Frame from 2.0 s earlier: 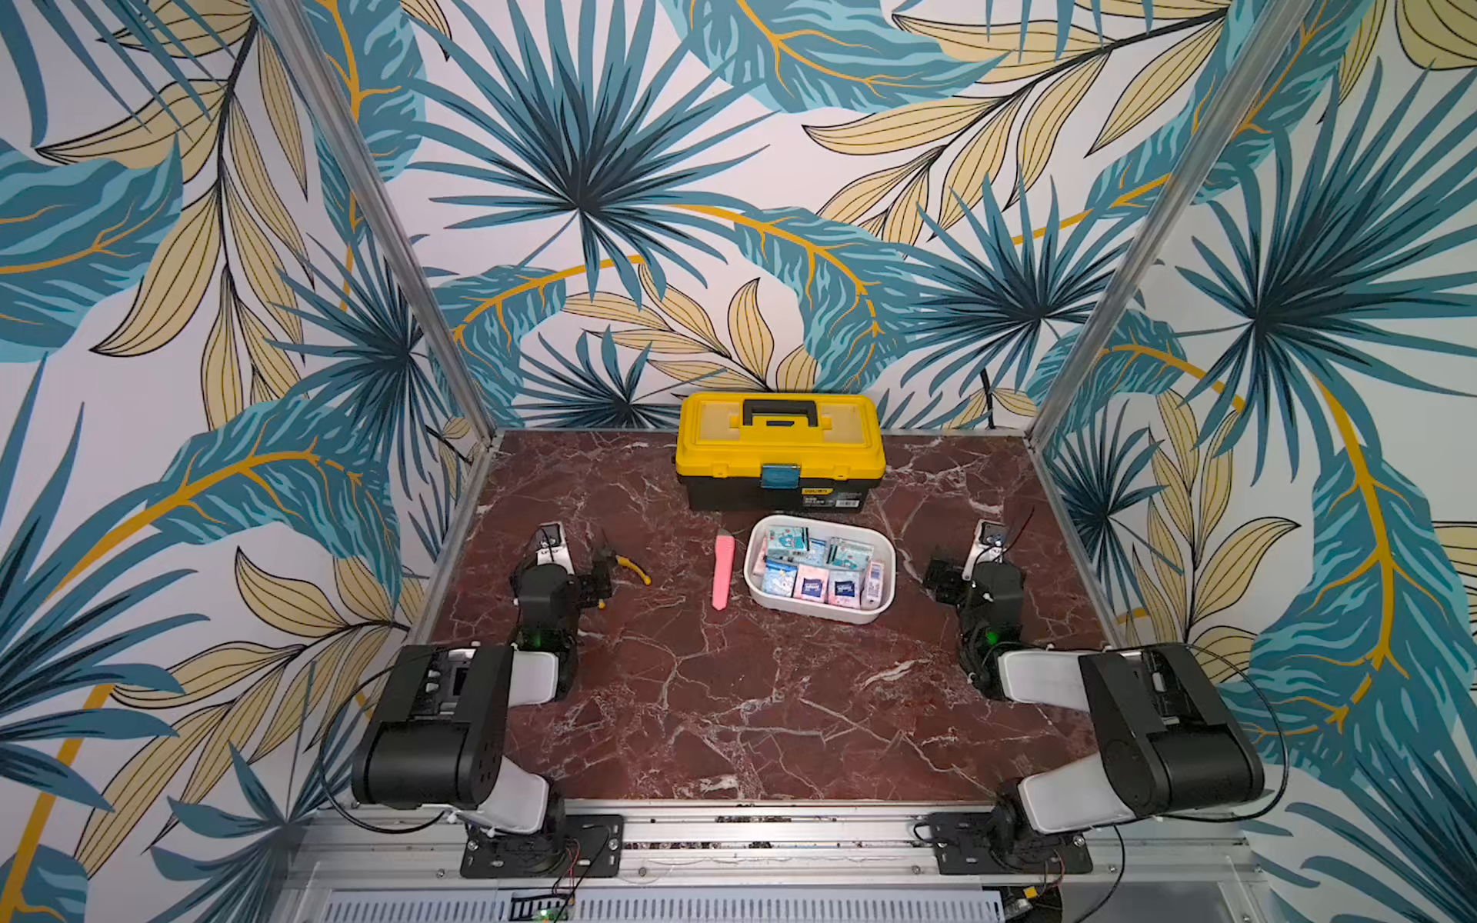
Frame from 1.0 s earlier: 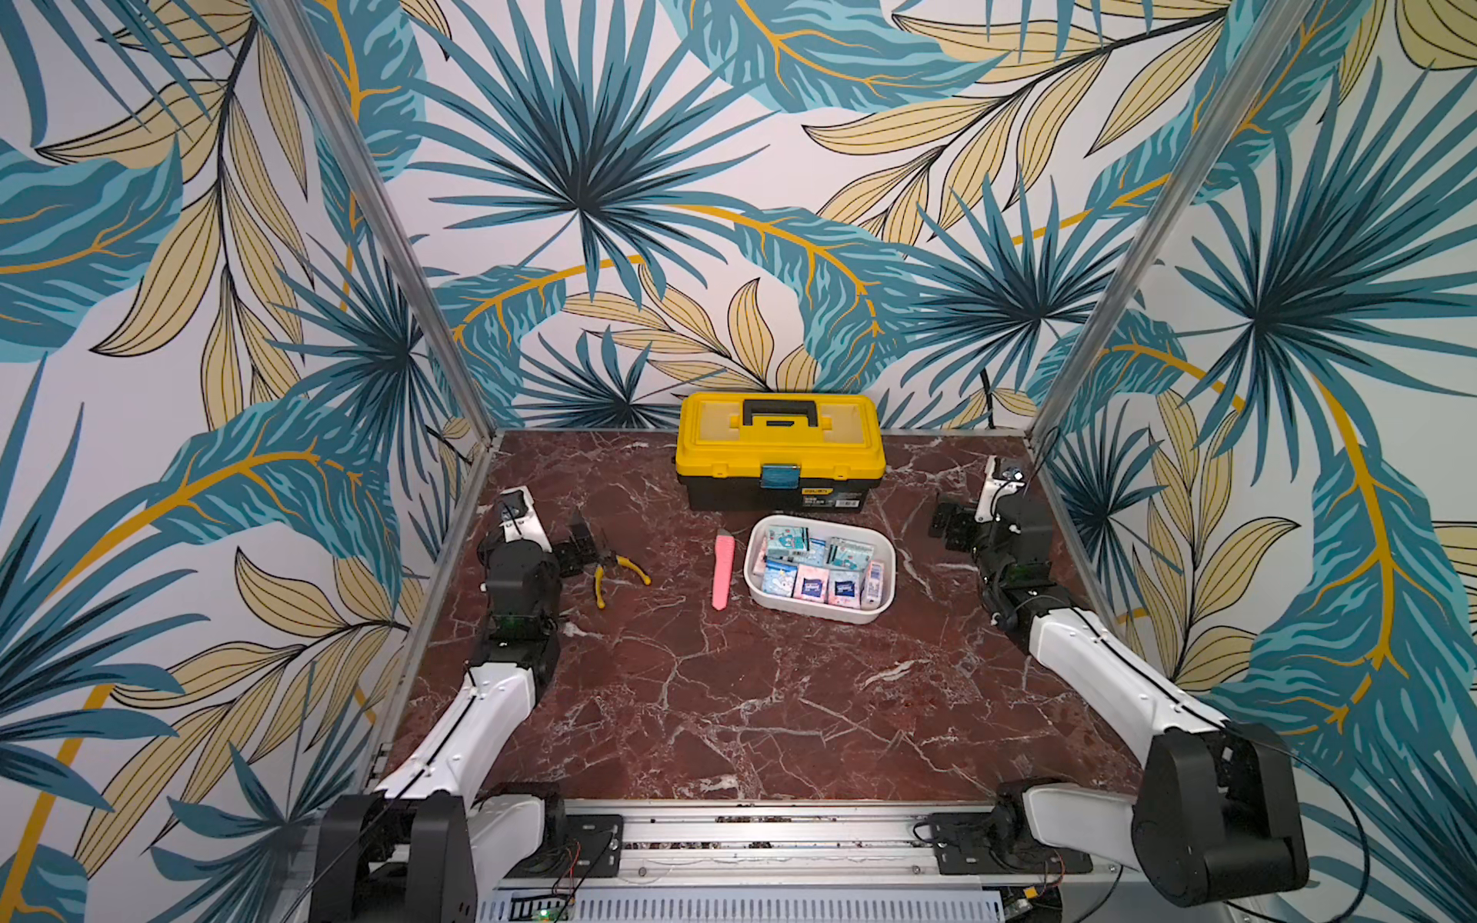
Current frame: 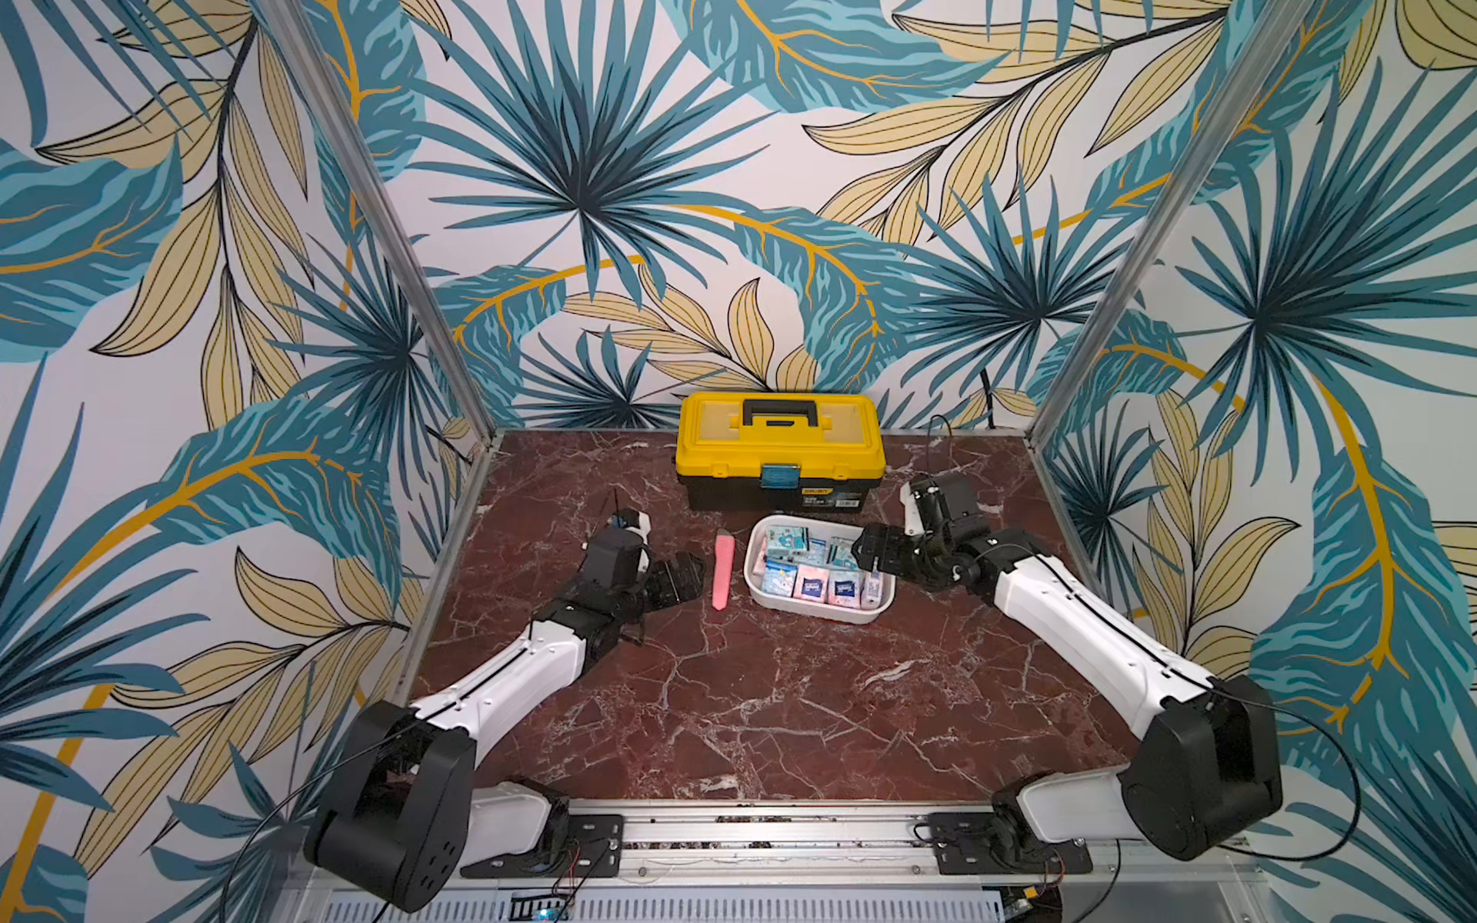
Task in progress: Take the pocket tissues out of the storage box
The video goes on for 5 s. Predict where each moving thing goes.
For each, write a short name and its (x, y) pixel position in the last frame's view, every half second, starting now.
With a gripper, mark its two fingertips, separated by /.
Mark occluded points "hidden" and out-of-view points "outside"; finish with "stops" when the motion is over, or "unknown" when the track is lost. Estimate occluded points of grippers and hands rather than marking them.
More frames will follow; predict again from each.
light blue tissue pack: (778, 579) (778, 579) (778, 579) (778, 579) (780, 578) (781, 577) (780, 577) (722, 635) (702, 655) stops
robot's left gripper: (657, 579)/(706, 566) (675, 580)/(722, 566) (673, 576)/(720, 561) (672, 578)/(719, 563) (671, 581)/(718, 567) (667, 584)/(714, 570) (653, 583)/(702, 572) (615, 608)/(670, 596) (609, 629)/(662, 612) (610, 632)/(662, 614) (624, 633)/(674, 616)
robot's right gripper: (853, 549)/(901, 562) (790, 552)/(830, 561) (765, 559)/(803, 567) (764, 567)/(796, 573) (758, 568)/(794, 573) (768, 570)/(798, 573) (761, 553)/(791, 557) (703, 619)/(734, 622) (683, 643)/(714, 645) (682, 652)/(720, 653) (689, 625)/(739, 624)

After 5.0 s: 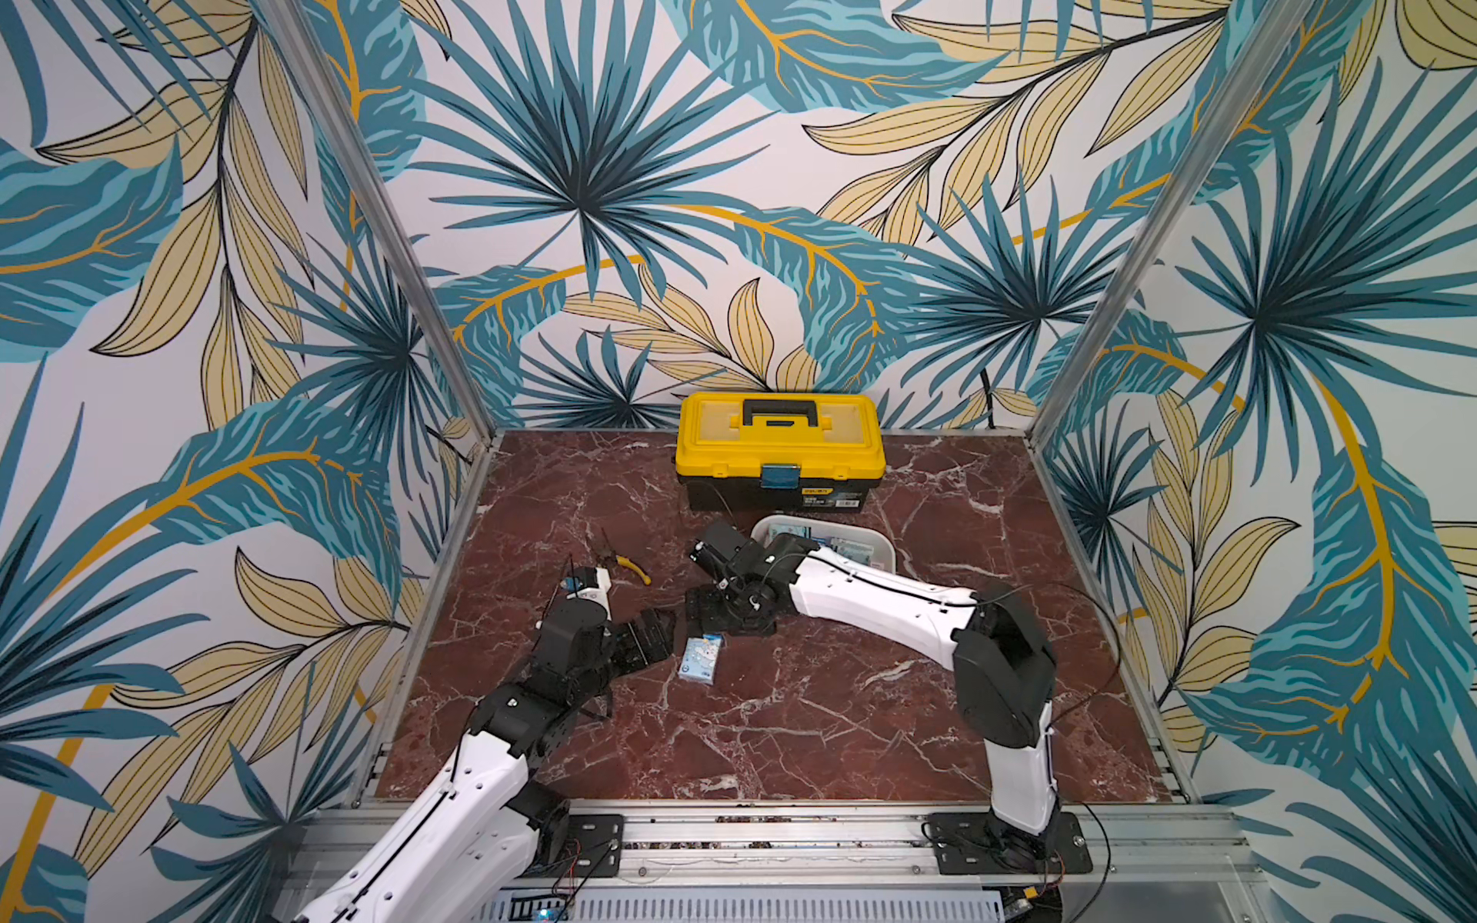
pink tissue pack: hidden hidden hidden hidden (815, 586) (814, 583) (808, 595) (796, 634) (784, 665) (773, 667) (769, 665)
robot's left gripper: (624, 633)/(674, 616) (688, 606)/(737, 599) (787, 572)/(834, 576) (805, 564)/(850, 571) (805, 583)/(841, 588) (813, 581)/(836, 585) (815, 558)/(839, 563) (789, 614)/(816, 619) (774, 656)/(801, 658) (760, 661)/(788, 663) (749, 659)/(786, 659)
robot's right gripper: (689, 625)/(739, 624) (763, 588)/(821, 587) (846, 571)/(906, 576) (879, 573)/(939, 584) (881, 573)/(941, 585) (878, 571)/(937, 583) (880, 570)/(939, 584) (890, 558)/(949, 577) (897, 561)/(955, 582) stops

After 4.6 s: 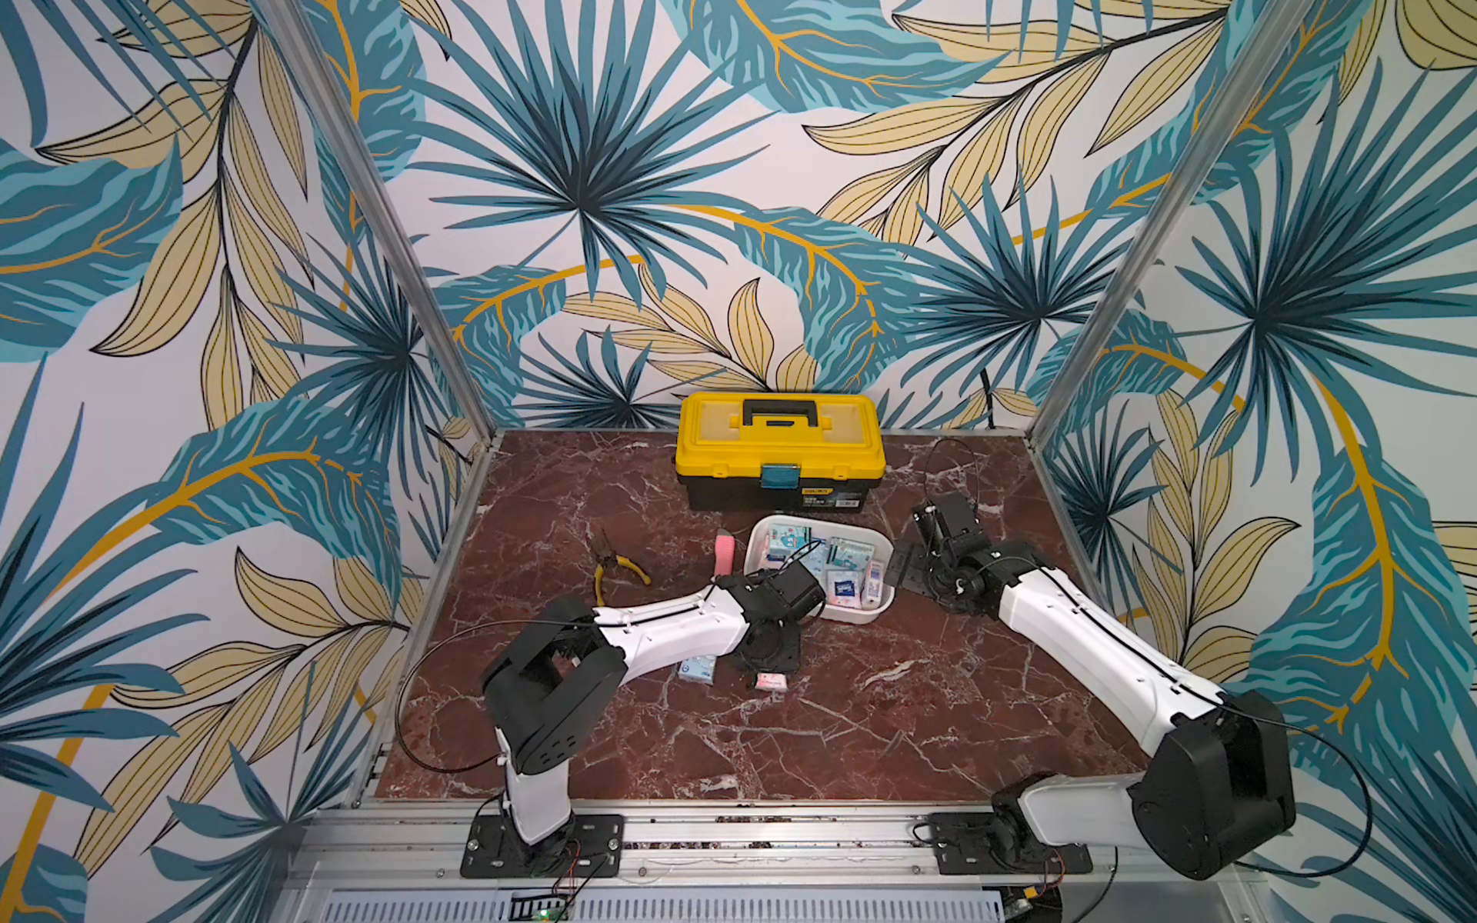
robot's left gripper: (758, 660)/(786, 661) (748, 658)/(787, 659) (737, 633)/(796, 636) (718, 596)/(781, 600) (693, 582)/(758, 588) (683, 583)/(747, 587) stops
robot's right gripper: (897, 567)/(956, 588) (896, 566)/(955, 585) (890, 559)/(950, 576) (884, 557)/(943, 575) (842, 560)/(894, 570) (808, 556)/(851, 561) (796, 560)/(838, 564) (793, 563)/(829, 567) (788, 564)/(823, 568) (792, 563)/(822, 566) (801, 550)/(831, 554)

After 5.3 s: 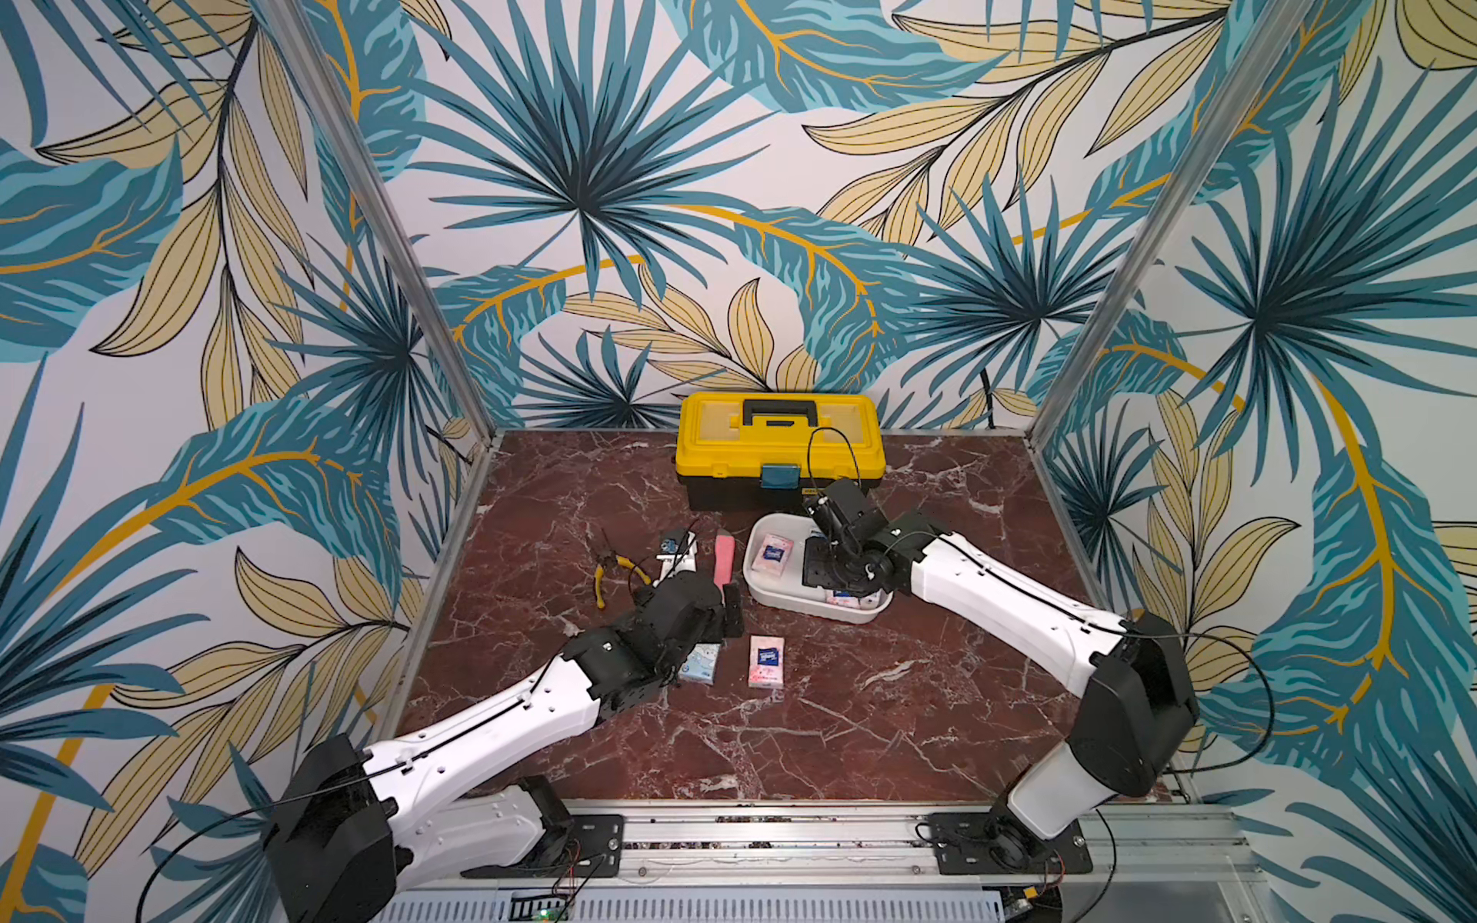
robot's left gripper: (673, 589)/(736, 589) (661, 595)/(723, 590) (650, 607)/(712, 600) stops
robot's right gripper: (805, 568)/(838, 572) (808, 637)/(842, 639) (813, 669)/(847, 669) (806, 677)/(839, 676) (802, 680)/(843, 678) (789, 649)/(837, 647) (790, 580)/(837, 576) (796, 559)/(840, 536) (787, 573)/(819, 534) (785, 570)/(808, 534) (785, 569)/(799, 545)

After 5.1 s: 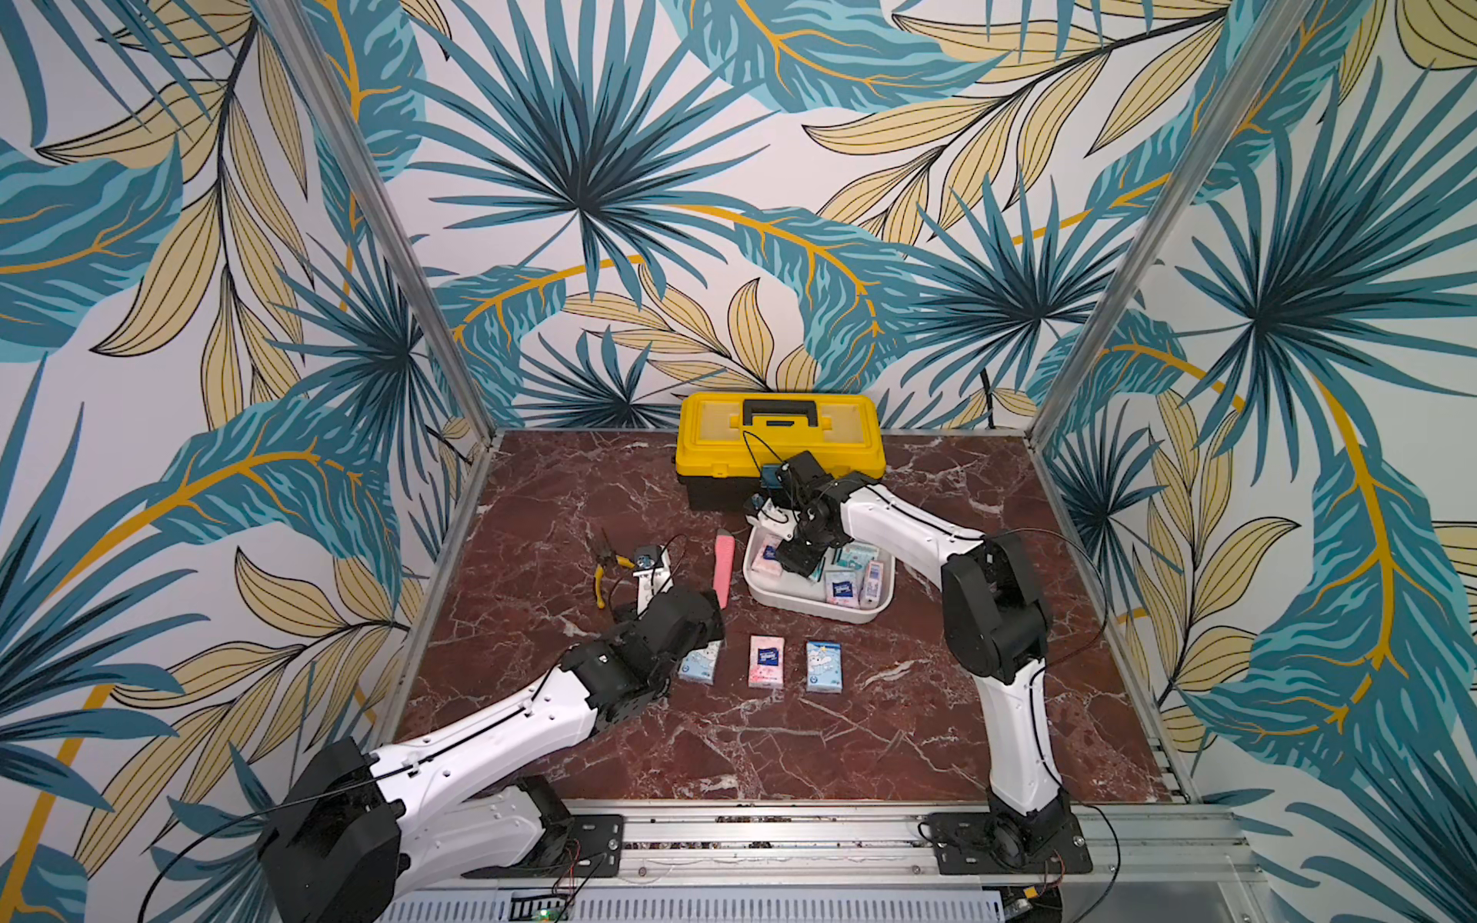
teal tissue pack: (803, 561) (813, 548) (861, 568) (902, 643) (899, 667) stops
robot's left gripper: (649, 603)/(710, 594) (650, 600)/(711, 591) (657, 595)/(718, 587) (678, 587)/(738, 583) (682, 588)/(742, 585) (683, 585)/(743, 582) (683, 584)/(743, 581) (692, 572)/(751, 569) (722, 552)/(782, 557) (757, 538)/(815, 549) (757, 545)/(807, 557)
robot's right gripper: (785, 568)/(798, 547) (789, 540)/(807, 522) (839, 550)/(866, 542) (882, 628)/(912, 626) (879, 654)/(908, 654) (872, 654)/(901, 656) (870, 656)/(905, 658) (867, 640)/(911, 643) (867, 606)/(920, 607) (880, 584)/(943, 584) (888, 573)/(953, 572)

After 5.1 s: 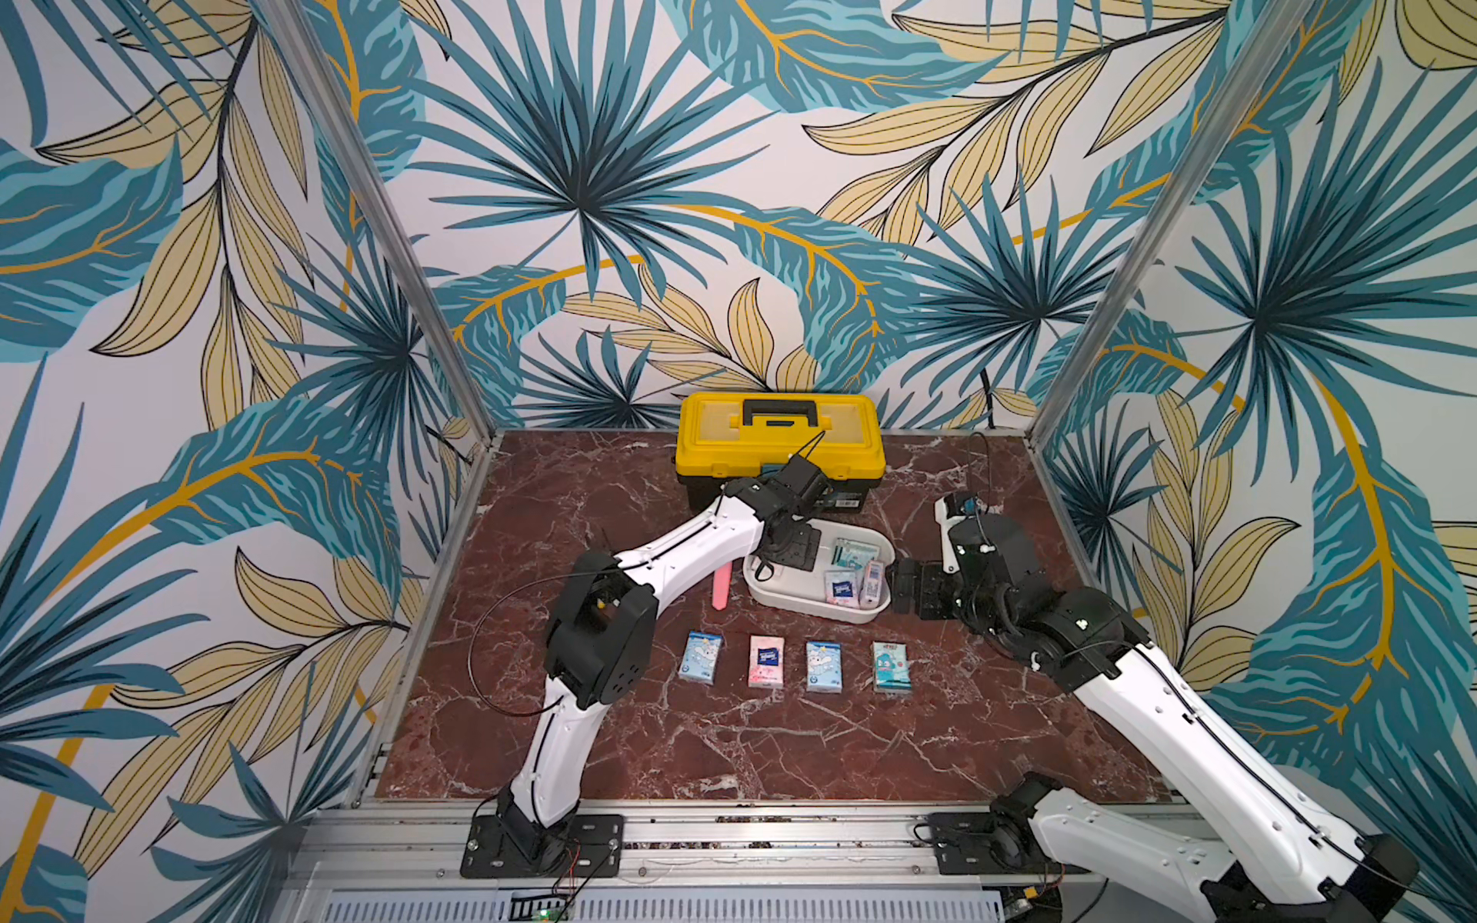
robot's left gripper: (757, 544)/(806, 556) (758, 541)/(803, 558) (767, 554)/(805, 568) (771, 546)/(812, 560) (767, 557)/(809, 570) (772, 564)/(802, 574) (779, 544)/(807, 551) (751, 581)/(782, 589) (694, 652)/(727, 658) (669, 732)/(701, 736) (680, 740)/(714, 745)
robot's right gripper: (888, 571)/(952, 570) (887, 572)/(951, 570) (884, 570)/(949, 569) (876, 570)/(939, 567) stops

